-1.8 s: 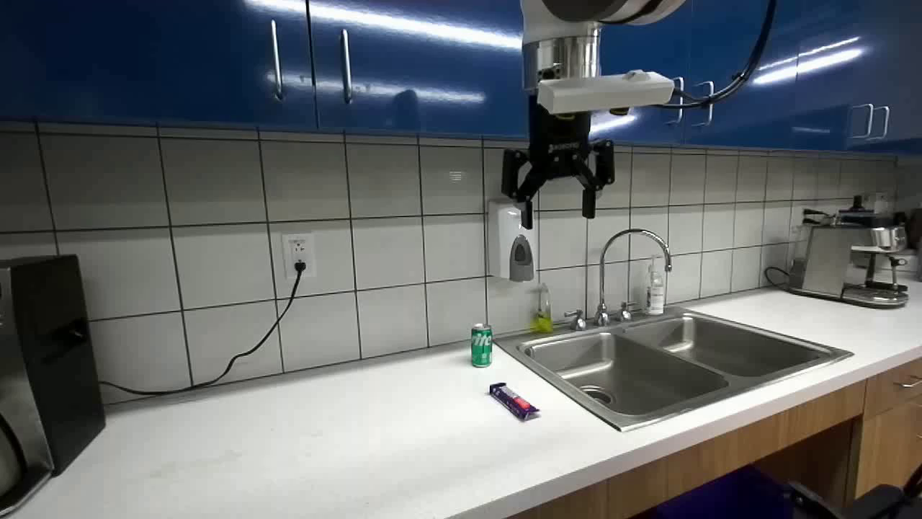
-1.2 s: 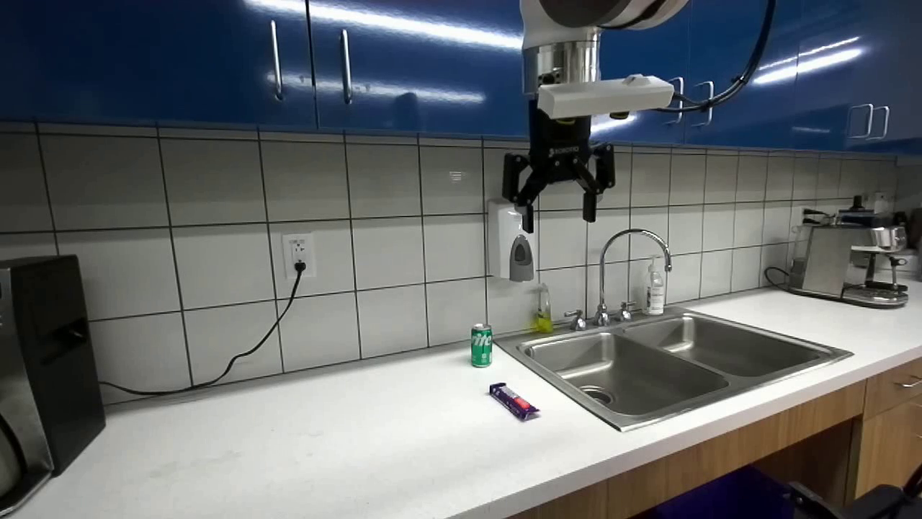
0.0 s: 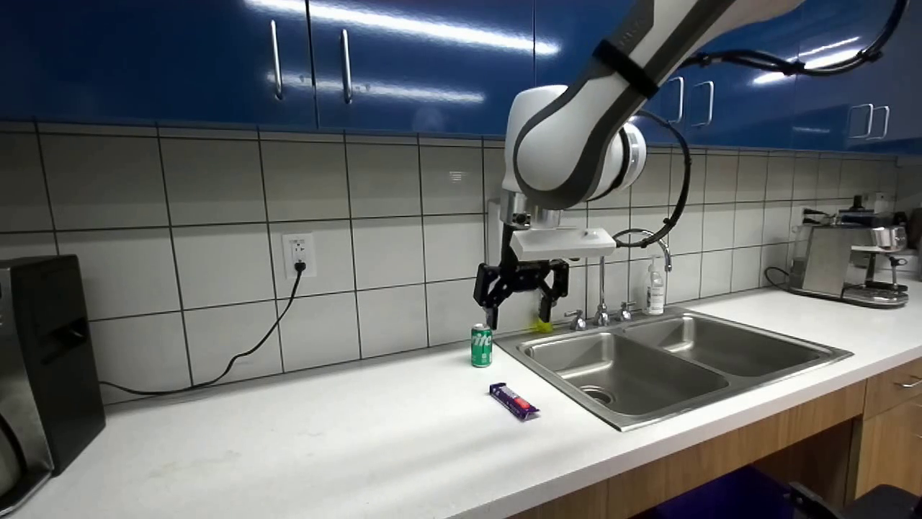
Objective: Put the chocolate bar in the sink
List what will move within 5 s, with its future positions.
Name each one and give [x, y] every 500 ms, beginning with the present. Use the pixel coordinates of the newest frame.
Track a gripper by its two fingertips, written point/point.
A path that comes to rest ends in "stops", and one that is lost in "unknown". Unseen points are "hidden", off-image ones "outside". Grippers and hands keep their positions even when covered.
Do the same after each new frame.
gripper: [540, 319]/[494, 327] [539, 331]/[500, 343] [535, 348]/[499, 362] [527, 367]/[493, 382] [529, 377]/[496, 393] [530, 381]/[498, 398] [529, 381]/[497, 398] [531, 383]/[499, 400] [532, 384]/[499, 401] [533, 392]/[500, 409] [519, 403]/[500, 411]

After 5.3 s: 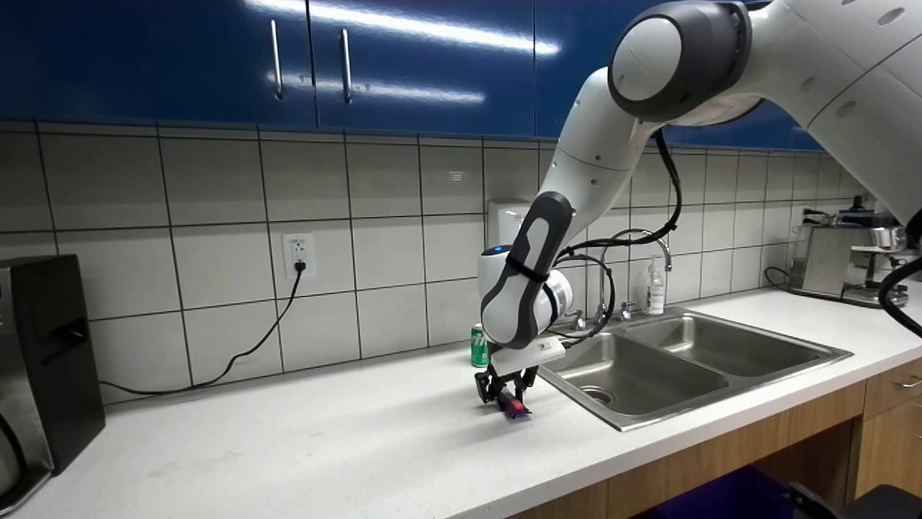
purple wrapped chocolate bar: [510, 402] [511, 394] [519, 374] [534, 360] [564, 359] [595, 360] [623, 363] [628, 376] [620, 389] [618, 398] [618, 403]
gripper: [517, 404]/[502, 410] [519, 397]/[504, 404] [521, 366]/[507, 372] [541, 362]/[527, 368] [572, 360]/[556, 365] [604, 360]/[587, 364] [634, 367]/[617, 369] [639, 380]/[622, 382] [630, 394]/[614, 395] [627, 400]/[611, 401] [625, 405]/[610, 406]

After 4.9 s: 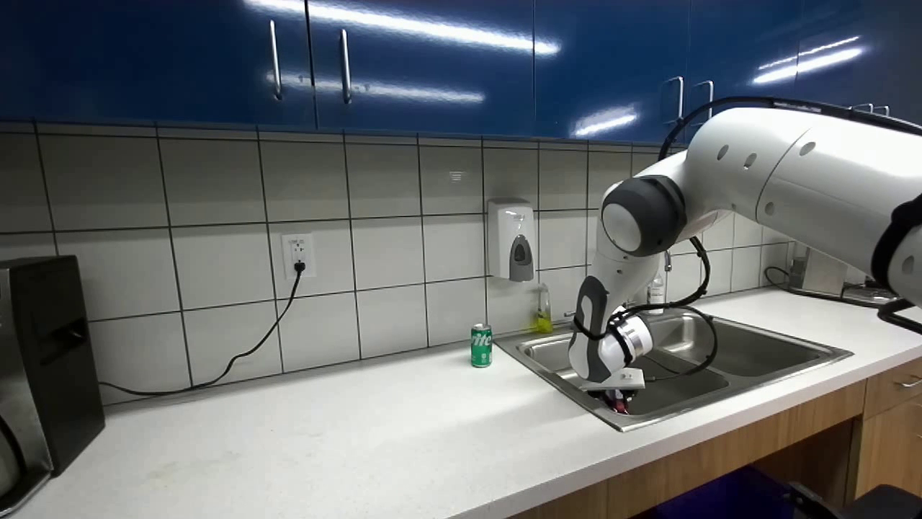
gripper: [626, 404]/[610, 405] [625, 406]/[610, 407] [631, 401]/[599, 404] [625, 394]/[592, 397] [618, 377]/[586, 381] [609, 367]/[577, 373] [601, 363]/[570, 373] [595, 360]/[565, 373] [593, 355]/[562, 368] stops

